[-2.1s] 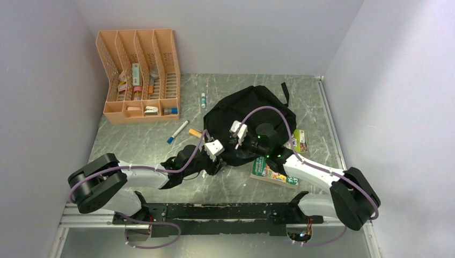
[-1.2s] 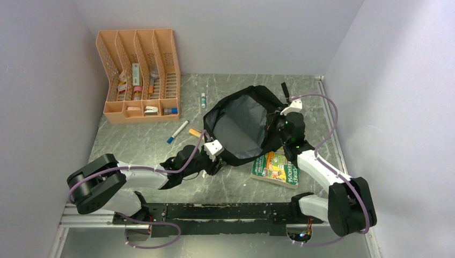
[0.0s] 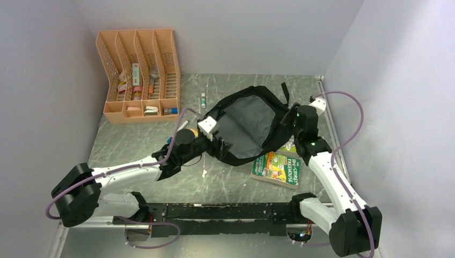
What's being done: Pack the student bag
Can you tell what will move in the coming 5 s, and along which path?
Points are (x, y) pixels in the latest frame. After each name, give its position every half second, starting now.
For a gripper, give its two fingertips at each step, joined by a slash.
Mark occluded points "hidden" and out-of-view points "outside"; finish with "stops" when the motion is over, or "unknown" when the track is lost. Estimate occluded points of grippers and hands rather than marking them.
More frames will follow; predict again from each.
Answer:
black backpack with grey lining: (250, 125) (250, 125) (250, 125) (250, 125) (250, 125) (250, 125) (250, 125) (256, 118) (265, 100) stops
robot's left gripper: (219, 131)/(232, 143) (186, 128)/(203, 126) (184, 133)/(200, 130) (194, 132)/(210, 131) (211, 151)/(228, 154) (205, 148)/(223, 147) (210, 149)/(220, 149) (227, 136)/(227, 136) (241, 109)/(241, 109) (231, 104)/(234, 104) (216, 107)/(231, 109)
robot's right gripper: (286, 115)/(297, 120) (278, 122)/(289, 127) (269, 130)/(279, 134) (285, 136)/(300, 144) (273, 136)/(286, 143) (266, 137)/(278, 144) (270, 134)/(274, 136) (274, 118)/(275, 118) (283, 96)/(283, 96) (275, 99)/(278, 101) (290, 107)/(300, 115)

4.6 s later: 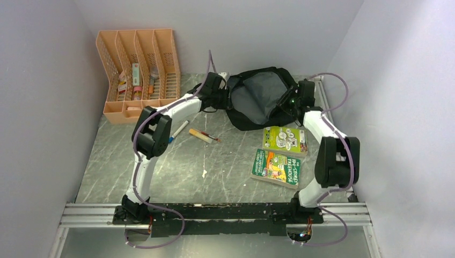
green Treehouse paperback book: (276, 169) (276, 169) (276, 169) (276, 169) (274, 169) (271, 168) (267, 167) (246, 166) (228, 168) stops
robot's left gripper: (227, 107)/(234, 107) (213, 113)/(229, 115) (211, 132)/(226, 135) (214, 133)/(228, 137) (217, 135)/(231, 139) (218, 136)/(231, 141) (218, 137)/(231, 141) (214, 152)/(227, 156) (205, 156)/(220, 158) (195, 161)/(213, 159) (200, 169)/(217, 166)
robot's right gripper: (277, 102)/(282, 106) (291, 118)/(303, 129) (292, 146)/(304, 159) (288, 151)/(299, 165) (278, 147)/(288, 159) (299, 159)/(307, 175) (285, 156)/(292, 170) (265, 157)/(271, 167) (242, 167)/(251, 174) (248, 155)/(262, 159) (236, 153)/(250, 154)

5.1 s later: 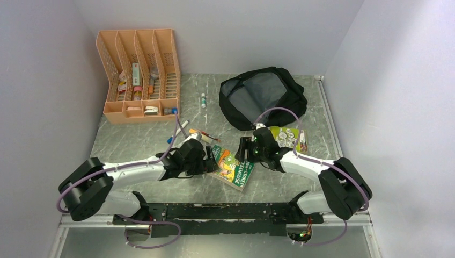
green Treehouse paperback book: (230, 168) (237, 170) (235, 168) (232, 166) (231, 165) (232, 166) (233, 166) (234, 165) (233, 163) (237, 155) (239, 144)
robot's left gripper: (201, 170)/(218, 167) (211, 162)/(228, 160) (221, 146)/(238, 147) (215, 149)/(231, 150) (215, 160)/(227, 163) (220, 163)/(224, 163) (222, 163)/(222, 163) (222, 163)/(223, 163) (221, 161)/(224, 161) (210, 147)/(223, 148) (209, 121)/(223, 129)
robot's right gripper: (236, 156)/(249, 156) (237, 164)/(249, 164) (235, 167)/(246, 169) (243, 160)/(255, 165) (244, 164)/(256, 169) (244, 164)/(256, 169) (241, 162)/(250, 169) (240, 160)/(246, 169) (240, 163)/(243, 166) (243, 158)/(246, 160) (245, 142)/(249, 141)

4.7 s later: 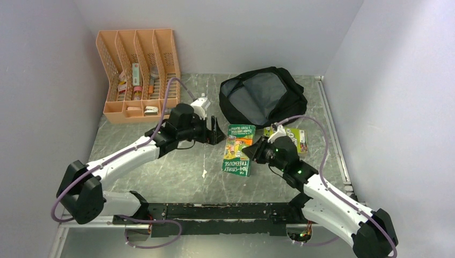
green Treehouse paperback book: (239, 150) (239, 139) (230, 142) (232, 149) (232, 148) (233, 150) (234, 151) (231, 149) (225, 141) (210, 127) (200, 119)
robot's left gripper: (211, 133)/(226, 137) (201, 110)/(215, 125) (208, 119)/(212, 142) (217, 128)/(218, 147) (218, 134)/(218, 149) (221, 142)/(221, 151) (223, 144)/(223, 150) (224, 144)/(224, 149) (219, 134)/(221, 139) (193, 119)/(197, 121) (190, 117)/(194, 119)
robot's right gripper: (243, 150)/(247, 150) (244, 140)/(248, 138) (237, 144)/(239, 139) (234, 150)/(235, 144) (233, 148)/(234, 142) (234, 150)/(234, 144) (236, 150)/(237, 144) (238, 155)/(241, 141) (242, 140)/(251, 128) (245, 121)/(263, 116) (251, 105)/(269, 99)

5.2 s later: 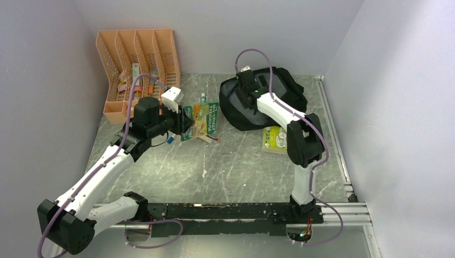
black backpack with grey lining: (263, 98) (263, 98) (263, 98) (263, 98) (259, 99) (252, 104) (241, 106) stops
green Treehouse paperback book: (200, 121) (199, 122) (200, 125) (200, 126) (205, 120) (213, 107) (223, 102) (229, 101) (236, 95) (242, 95) (241, 100)
robot's left gripper: (190, 119)/(194, 121) (189, 120)/(193, 122) (190, 122)/(194, 124) (190, 124)/(194, 126) (195, 119)/(198, 119) (203, 107)/(206, 105) (213, 102)/(216, 99) (222, 101)/(224, 98) (234, 95)/(236, 92) (247, 96)/(249, 93) (241, 102)/(250, 92)
robot's right gripper: (251, 102)/(267, 94) (250, 102)/(264, 91) (257, 102)/(268, 91) (261, 99)/(263, 96) (260, 89)/(261, 88) (253, 91)/(253, 91) (248, 88)/(249, 88) stops

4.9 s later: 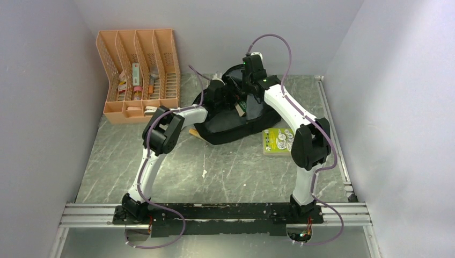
green Treehouse paperback book: (242, 100) (240, 101) (243, 100) (249, 98) (250, 101) stops
robot's left gripper: (243, 100)/(252, 91) (231, 101)/(240, 91) (234, 102)/(236, 100) (251, 96)/(253, 94) (245, 104)/(255, 97) (235, 107)/(249, 101) (237, 109)/(246, 105) (245, 105)/(251, 101) (241, 108)/(250, 103) (239, 109)/(248, 104) (243, 114)/(251, 110)

